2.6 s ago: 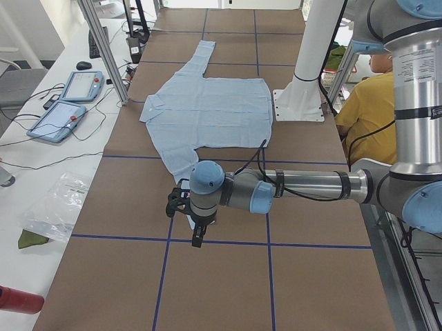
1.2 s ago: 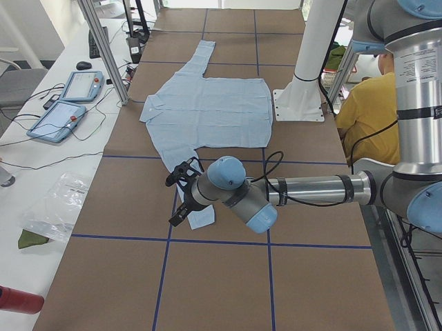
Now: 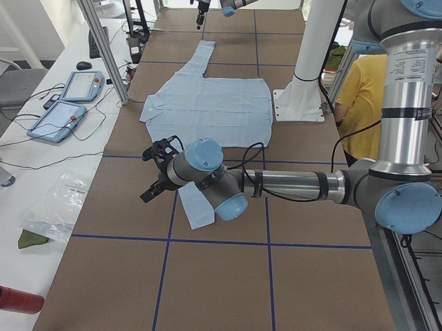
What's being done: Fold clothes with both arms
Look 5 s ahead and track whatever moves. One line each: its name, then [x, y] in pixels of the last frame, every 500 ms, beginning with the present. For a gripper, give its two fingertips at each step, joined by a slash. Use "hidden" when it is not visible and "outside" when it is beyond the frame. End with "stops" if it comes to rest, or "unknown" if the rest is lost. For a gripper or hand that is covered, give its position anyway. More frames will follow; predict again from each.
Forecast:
robot's right gripper: [200, 28]/[199, 22] [199, 39]/[198, 33] [201, 42]/[200, 38] [202, 44]/[201, 40] [202, 44]/[202, 42] [201, 43]/[201, 43] [192, 39]/[192, 39] [184, 51]/[184, 51] [180, 65]/[180, 65] [180, 76]/[180, 76] [183, 87]/[183, 86]

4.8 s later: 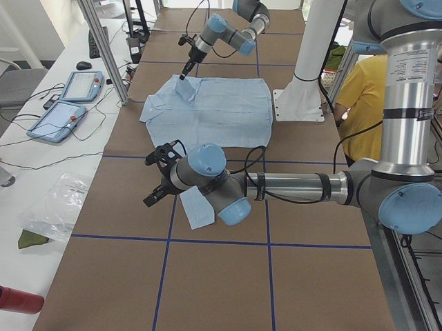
robot's left gripper: [148, 200]/[168, 185] [148, 200]/[168, 185] [150, 203]/[169, 187] [151, 199]/[170, 184] [166, 188]/[184, 173] [180, 205]/[194, 188] [196, 220]/[206, 203] [202, 223]/[210, 208] [205, 222]/[213, 208] [208, 222]/[215, 210] [210, 222]/[215, 213]
robot's right gripper: [181, 81]/[181, 81] [184, 94]/[185, 93] [181, 98]/[186, 91] [170, 82]/[177, 75] [174, 50]/[178, 43] [193, 25]/[193, 19] [203, 14]/[202, 8] stops

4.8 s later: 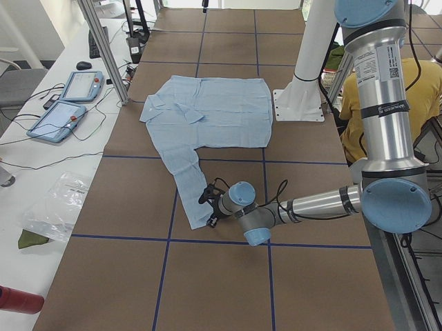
light blue shirt: [204, 125] [204, 125] [204, 124] [204, 123] [204, 121] [205, 118] [206, 116] [207, 114] stops
robot's left gripper: [209, 222]/[215, 212] [211, 220]/[214, 216] [212, 217]/[212, 217] [206, 201]/[206, 201] [181, 163]/[181, 163] [165, 119]/[165, 119] [175, 85]/[175, 85] [186, 74]/[186, 74] [197, 78]/[200, 73] [196, 81]/[203, 71] [198, 93]/[207, 83]
robot's right gripper: [204, 14]/[203, 9] [204, 14]/[203, 9] [204, 14]/[203, 9] [204, 14]/[203, 9] [204, 14]/[203, 9] [204, 14]/[203, 9] [204, 14]/[203, 9] [204, 14]/[203, 9] [204, 14]/[203, 9] [203, 15]/[203, 10] [207, 29]/[209, 25]

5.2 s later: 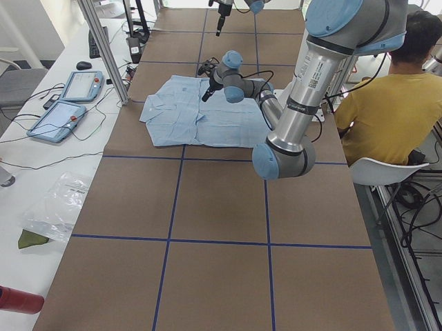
robot's left gripper: [203, 99]/[211, 89] [222, 121]/[229, 108] [247, 138]/[249, 124] [258, 147]/[259, 135] [264, 148]/[264, 140] [264, 147]/[264, 143] [264, 144]/[264, 144] [263, 141]/[263, 141] [260, 140]/[260, 140] stops
robot's right gripper: [216, 36]/[217, 32] [237, 52]/[239, 47] [251, 61]/[252, 56] [253, 63]/[254, 57] [254, 63]/[255, 58] [254, 64]/[255, 58] [255, 64]/[256, 59] [258, 66]/[259, 61] [260, 73]/[260, 67] [260, 81]/[261, 75] [260, 82]/[261, 78]

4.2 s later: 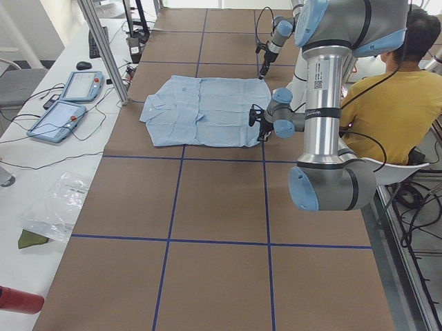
light blue shirt: [207, 112] [207, 112] [207, 112] [207, 112] [207, 110] [216, 103] [222, 102] [217, 105] [212, 108] stops
robot's left gripper: [259, 140]/[259, 140] [258, 140]/[258, 140] [257, 140]/[257, 140] [257, 140]/[257, 140] [259, 134]/[259, 134] [276, 102]/[276, 102] [282, 91]/[282, 91] [241, 101]/[241, 101] [204, 100]/[204, 100] [188, 120]/[188, 120] [183, 133]/[183, 133]
robot's right gripper: [260, 79]/[260, 73] [260, 81]/[261, 76] [260, 82]/[260, 79] [261, 82]/[261, 81] [260, 79]/[260, 79] [269, 55]/[269, 55] [271, 42]/[271, 42] [249, 50]/[249, 50] [221, 49]/[221, 49] [203, 62]/[203, 62] [195, 68]/[195, 68]

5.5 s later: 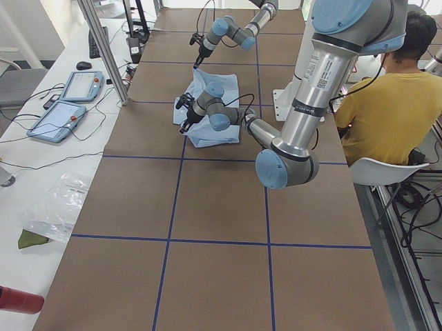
light blue shirt: [209, 110] [209, 110] [209, 110] [209, 110] [209, 110] [209, 110] [209, 110] [204, 117] [198, 122] [190, 124] [182, 125]
robot's left gripper: [181, 132]/[181, 132] [181, 135]/[182, 134] [186, 133]/[193, 124] [211, 136]/[218, 123] [228, 140]/[231, 127] [231, 142]/[234, 134] [234, 137]/[234, 137] [218, 144]/[218, 144] [165, 152]/[165, 152] [136, 135]/[136, 135] [132, 135]/[137, 130]

